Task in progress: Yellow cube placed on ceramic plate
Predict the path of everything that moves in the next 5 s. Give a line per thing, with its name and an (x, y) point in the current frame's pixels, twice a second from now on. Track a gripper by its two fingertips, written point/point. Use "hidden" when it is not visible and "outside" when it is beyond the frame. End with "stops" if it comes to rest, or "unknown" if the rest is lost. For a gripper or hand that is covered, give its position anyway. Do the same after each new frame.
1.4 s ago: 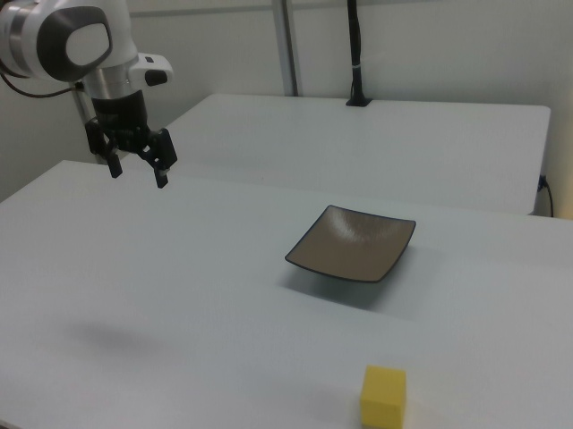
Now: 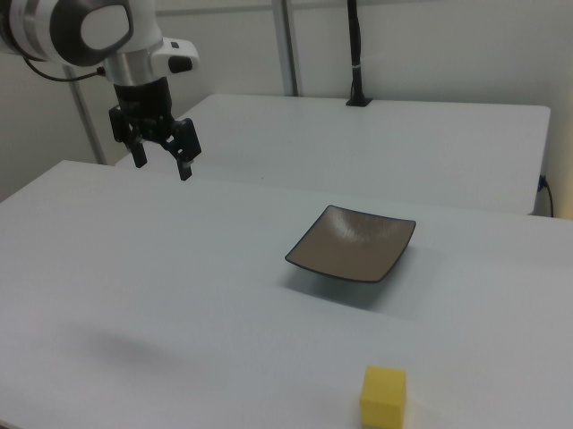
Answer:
yellow cube: (383, 398) (383, 398) (383, 398) (383, 398) (383, 398) (383, 398) (383, 398) (383, 398) (382, 394) (375, 372) (369, 350)
gripper: (184, 178)/(143, 166) (215, 186)/(173, 175) (279, 209)/(228, 201) (356, 262)/(300, 254) (386, 309)/(329, 298) (395, 341)/(339, 328) (405, 371)/(348, 362) (412, 400)/(355, 392) (413, 411)/(358, 404) (404, 413)/(369, 409) (403, 406)/(367, 402)

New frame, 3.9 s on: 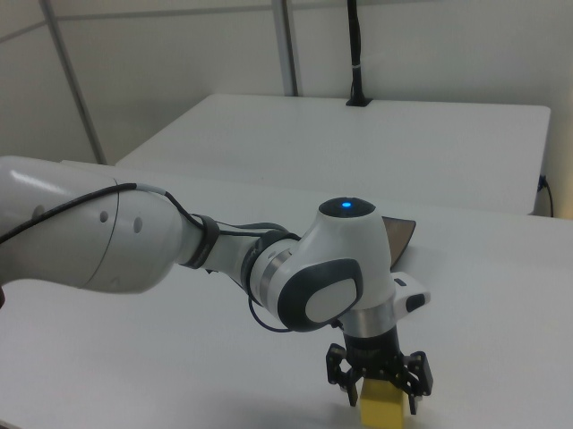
yellow cube: (383, 398) (376, 376) (370, 354) (359, 326) (329, 268) (305, 218) (322, 221) (338, 223) (349, 231) (355, 241) (355, 240)
gripper: (414, 410)/(358, 403) (405, 413)/(368, 408) (404, 410)/(369, 406) (379, 338)/(342, 334) (325, 252)/(290, 249) (323, 228)/(292, 223) (349, 220)/(322, 215) (357, 226)/(332, 222) (367, 246)/(342, 242) (370, 253)/(346, 248) (379, 253)/(340, 246)

